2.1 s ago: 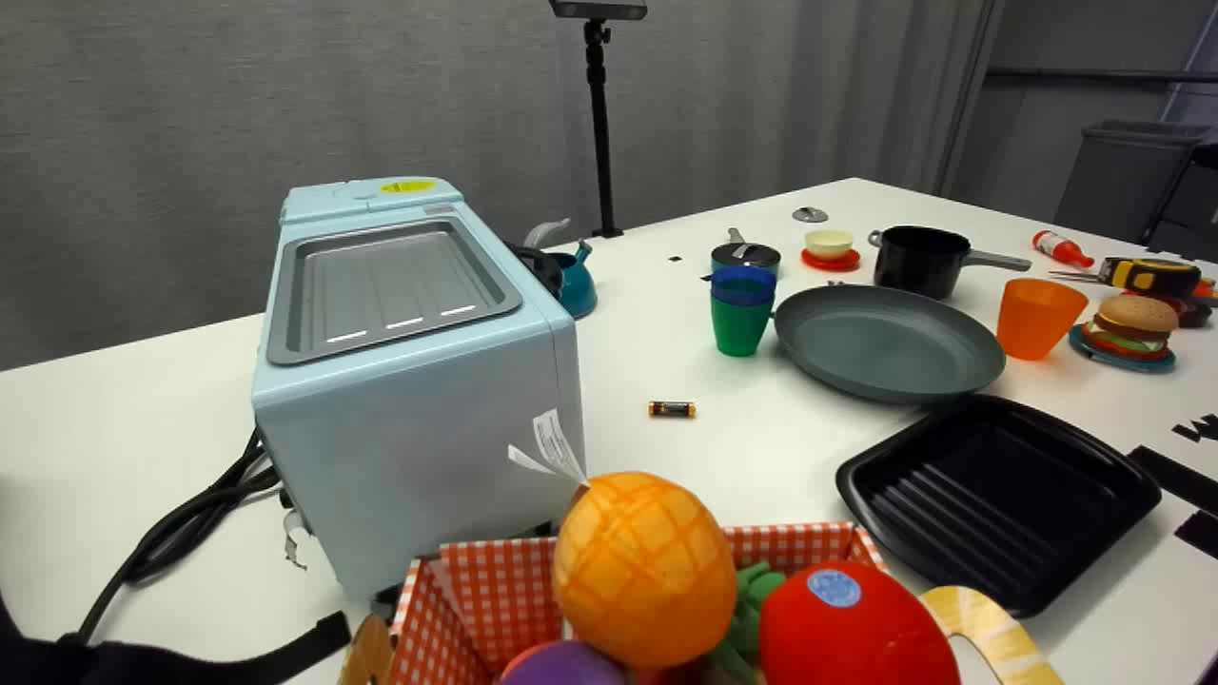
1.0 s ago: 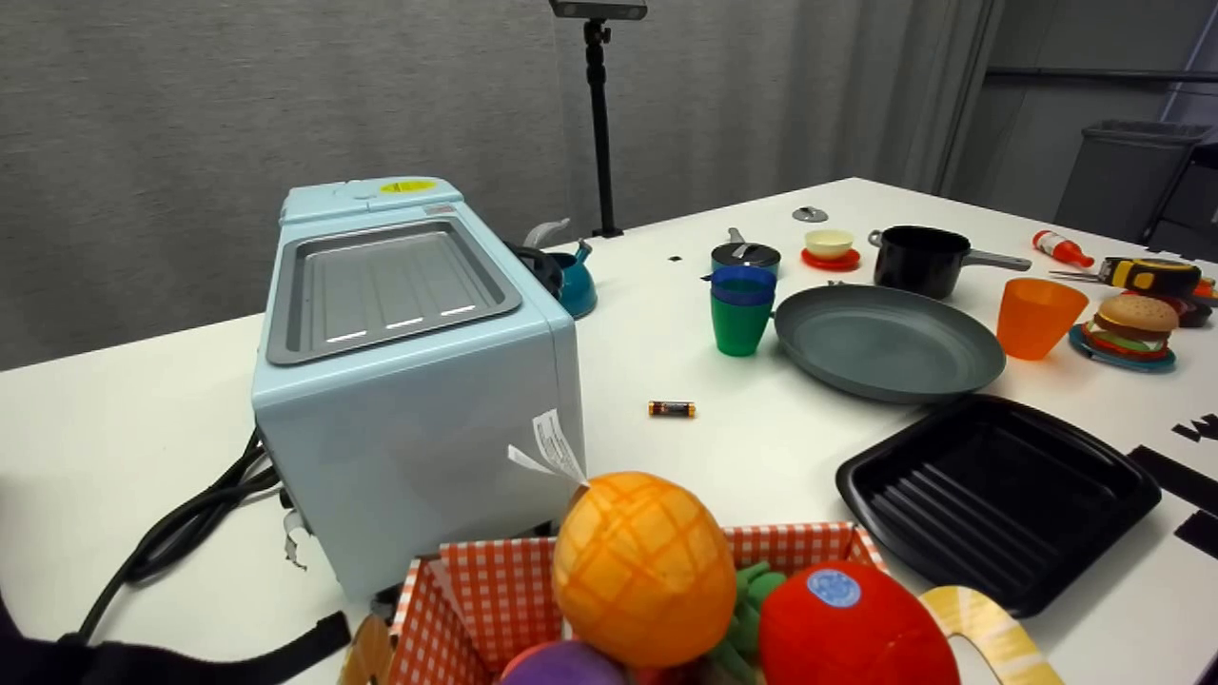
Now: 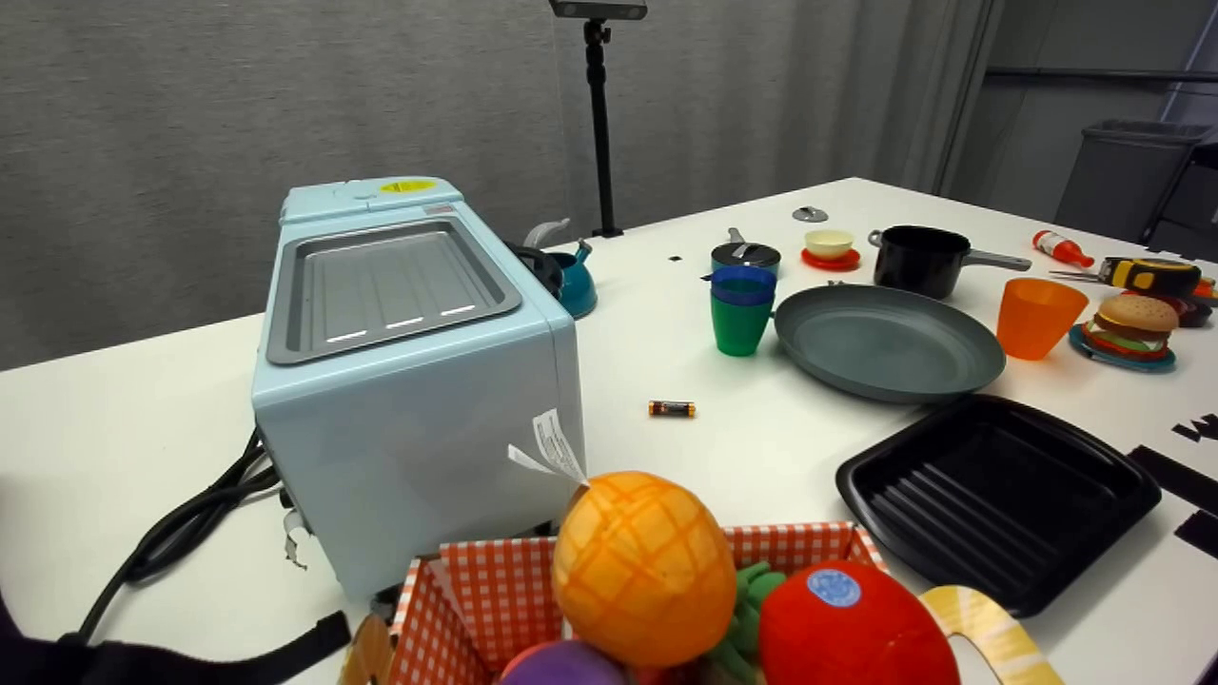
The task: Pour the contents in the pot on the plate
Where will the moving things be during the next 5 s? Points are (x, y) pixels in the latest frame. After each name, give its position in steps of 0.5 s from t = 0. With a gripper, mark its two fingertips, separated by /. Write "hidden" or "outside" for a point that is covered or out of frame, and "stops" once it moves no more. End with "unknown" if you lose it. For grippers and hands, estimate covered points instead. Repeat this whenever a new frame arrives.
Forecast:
gripper: outside outside outside outside outside outside outside outside/(1197, 179) (1129, 162)/(1106, 183) (1056, 172)/(1050, 191) (1052, 174)/(1045, 193)

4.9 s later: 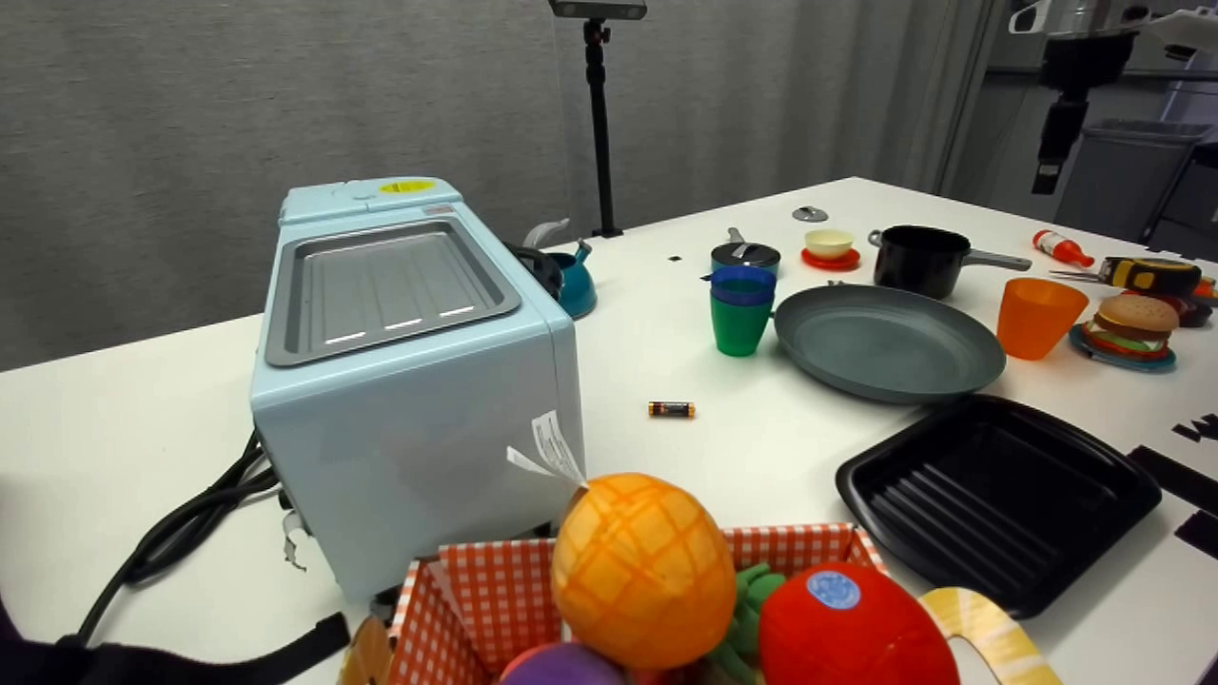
gripper: (1052, 174)/(1045, 193) (1045, 179)/(1039, 198) (1020, 208)/(1012, 227) (1010, 243)/(996, 263) (1008, 242)/(991, 262) (994, 241)/(976, 262) (971, 252)/(962, 273) (974, 258)/(971, 279) (981, 258)/(979, 279) stops

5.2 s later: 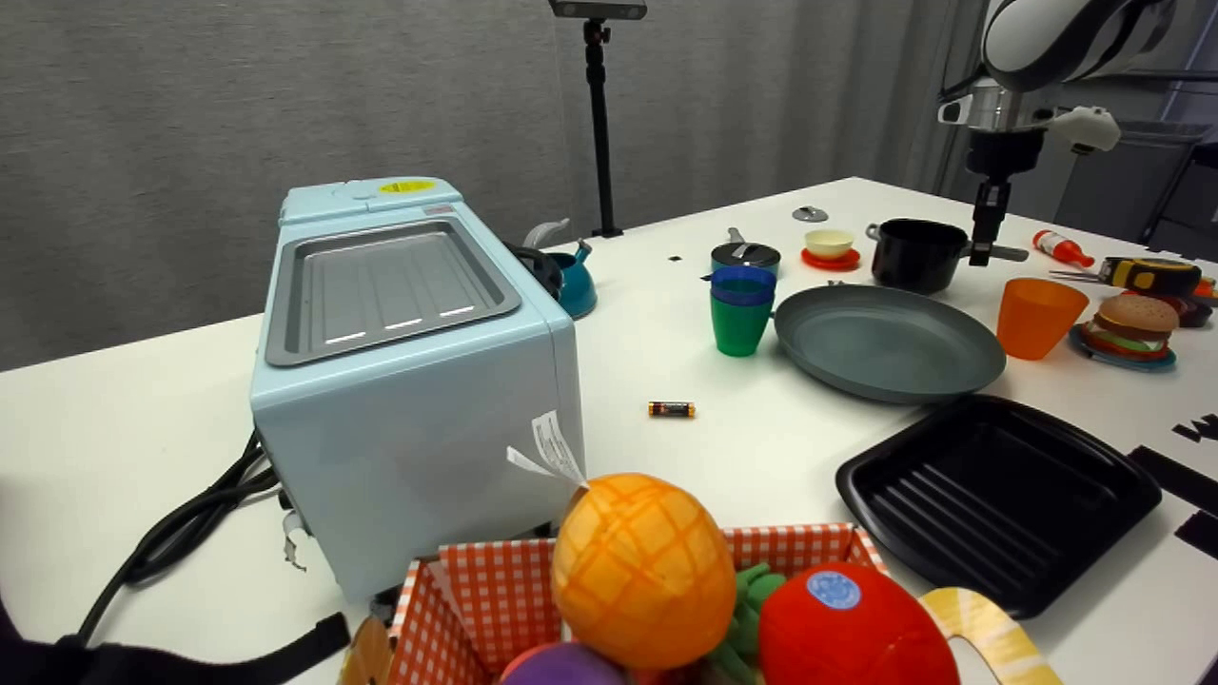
black pot with grey handle: (925, 253) (918, 201) (902, 203) (885, 208) (868, 213) (860, 140) (852, 67) (826, 57) (880, 109) (924, 97) (957, 58)
yellow toy fry: hidden hidden hidden hidden hidden hidden (828, 70) (796, 70) (844, 119) (885, 103) (915, 59)
yellow toy fry: hidden hidden hidden hidden hidden hidden (835, 76) (806, 79) (853, 130) (894, 118) (925, 79)
yellow toy fry: hidden hidden hidden hidden hidden hidden (847, 72) (825, 67) (877, 113) (922, 97) (958, 55)
yellow toy fry: hidden hidden hidden hidden hidden hidden (841, 76) (815, 73) (866, 118) (908, 103) (940, 61)
yellow toy fry: hidden hidden hidden hidden hidden hidden (849, 86) (821, 90) (870, 139) (910, 122) (938, 78)
yellow toy fry: hidden hidden hidden hidden hidden hidden hidden (811, 101) (863, 148) (900, 132) (925, 89)
gripper: (982, 257)/(981, 265) (978, 205)/(977, 213) (946, 188)/(948, 197) (925, 201)/(931, 213) (924, 210)/(929, 228) (928, 146)/(927, 167) (912, 76)/(905, 101) (880, 58)/(871, 88) (935, 127)/(924, 155) (1002, 126)/(984, 154) (1019, 76)/(997, 105)

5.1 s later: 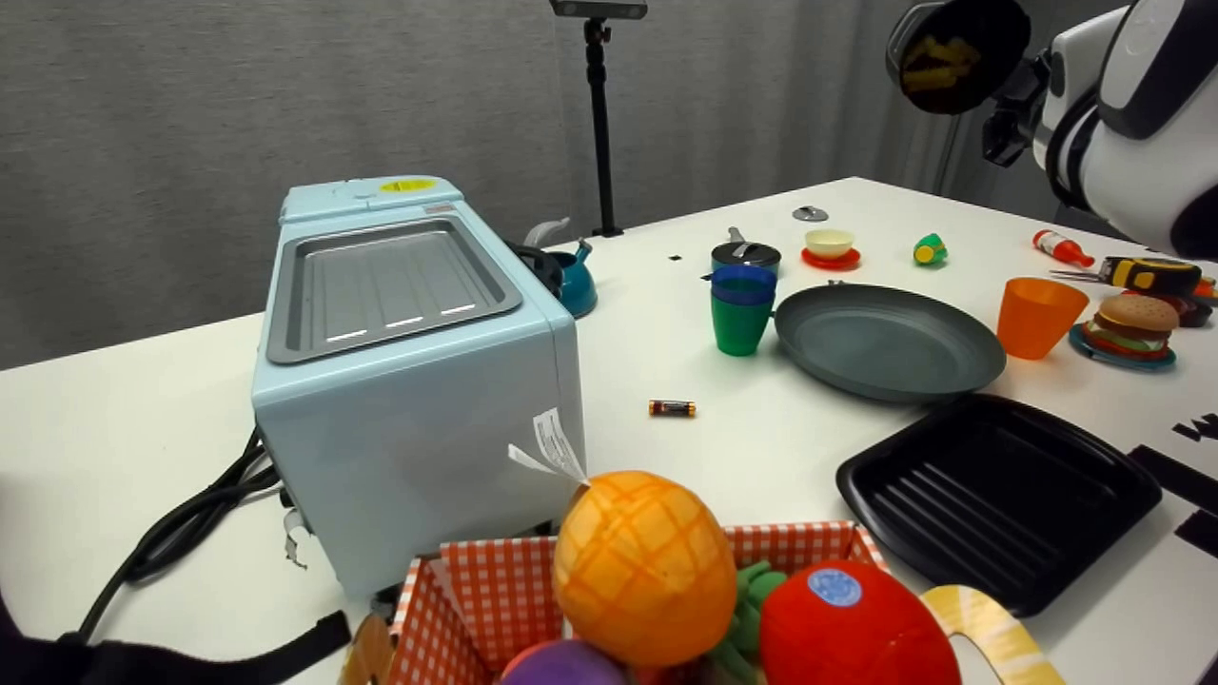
black pot with grey handle: (961, 53) (950, 16) (946, 21) (963, 32) (953, 43) (936, 55) (923, 150) (907, 183) (919, 108) (907, 122) (883, 172)
yellow toy fry: (919, 53) (900, 326) (851, 348) stops
yellow toy fry: (929, 74) (881, 329) (879, 347) stops
yellow toy fry: (963, 49) (913, 330) (916, 344) (905, 334) stops
yellow toy fry: (944, 55) (933, 362) (934, 381) stops
yellow toy fry: (942, 72) (983, 353) (958, 369) stops
yellow toy fry: (929, 84) (998, 371) (1019, 456) stops
gripper: (1018, 65)/(995, 94) (1013, 4)/(985, 35) (1004, 19)/(975, 48) (1011, 54)/(987, 80) (1001, 68)/(979, 89) (978, 87)/(961, 101) (968, 191)/(957, 203) (958, 223)/(947, 233) (975, 127)/(965, 133) (978, 122)/(969, 127) (937, 184)/(929, 190)

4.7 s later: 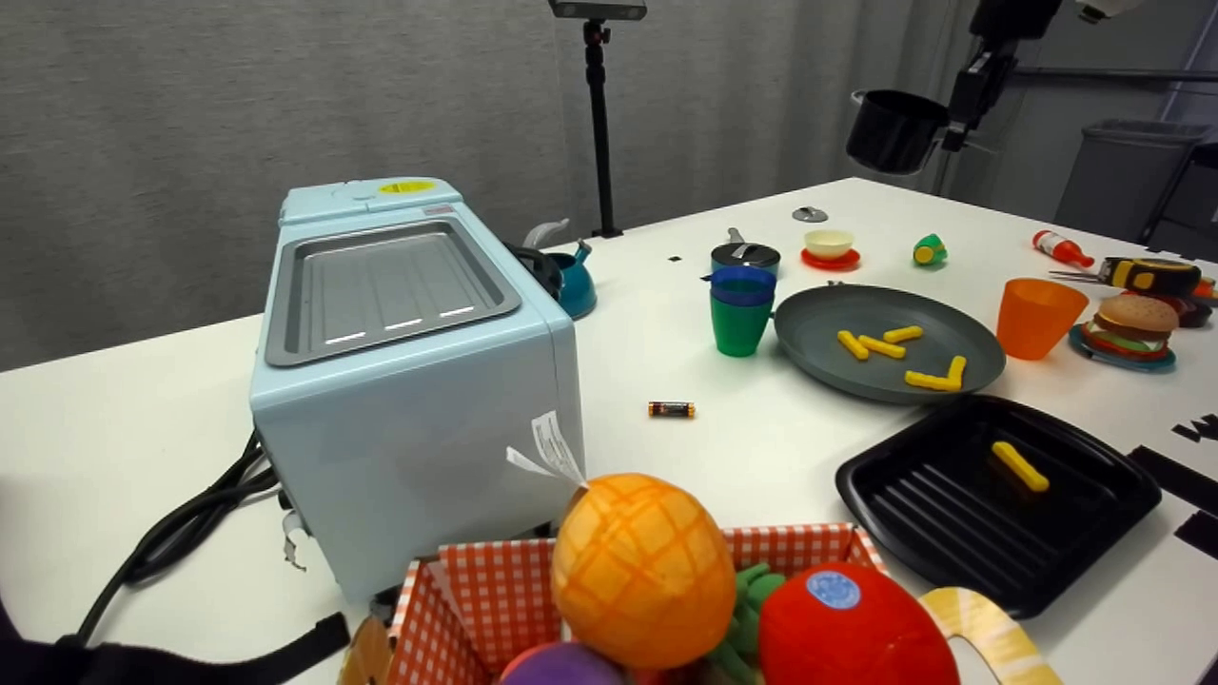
black pot with grey handle: (902, 131) (875, 192) (873, 237) (871, 242) (869, 249) (866, 257) (873, 259) (874, 259) (865, 261) stops
yellow toy fry: (933, 381) (933, 381) (933, 380) (932, 379) (929, 380) (915, 385) (904, 390) stops
yellow toy fry: (955, 369) (955, 369) (956, 369) (957, 367) (953, 369) (942, 374) (933, 379) stops
gripper: (962, 144)/(953, 150) (932, 200)/(925, 207) (929, 248)/(924, 255) (929, 250)/(924, 257) (936, 255)/(931, 262) (915, 272)/(911, 280) (935, 291)/(930, 299) (946, 292)/(938, 307) (951, 256)/(937, 275) (956, 190)/(940, 208) (942, 142)/(932, 162)

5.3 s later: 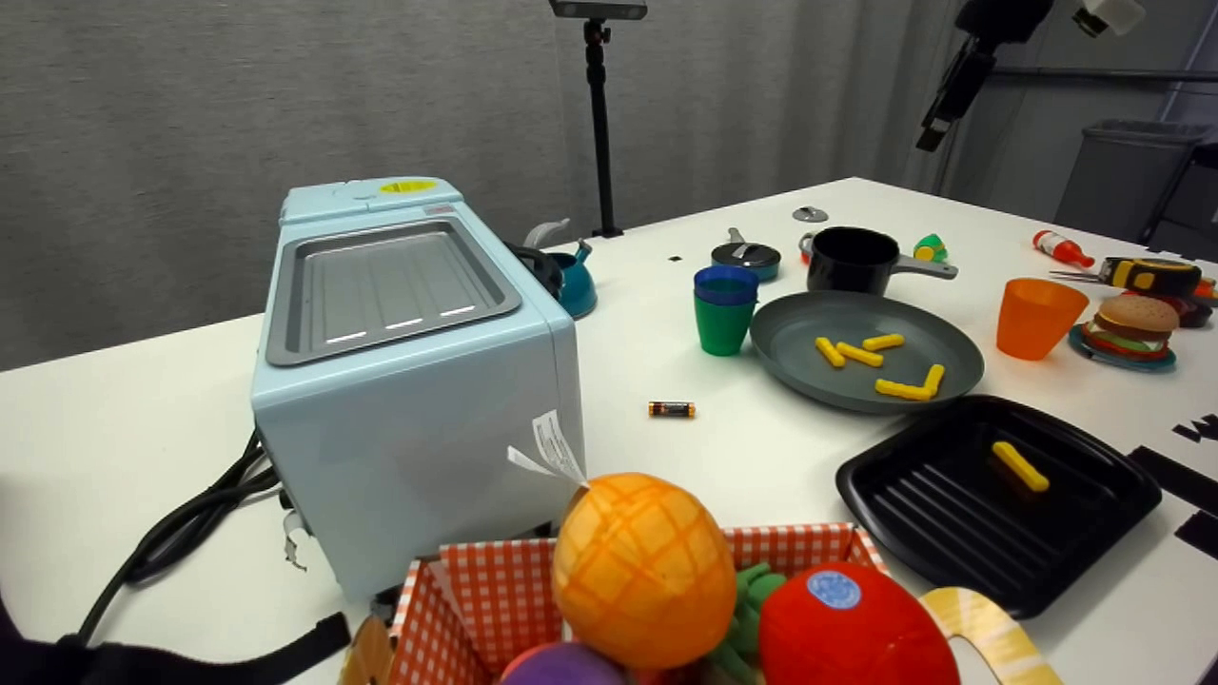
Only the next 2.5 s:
gripper: (930, 128)/(926, 149) (930, 109)/(940, 130) (941, 108)/(954, 128) stops

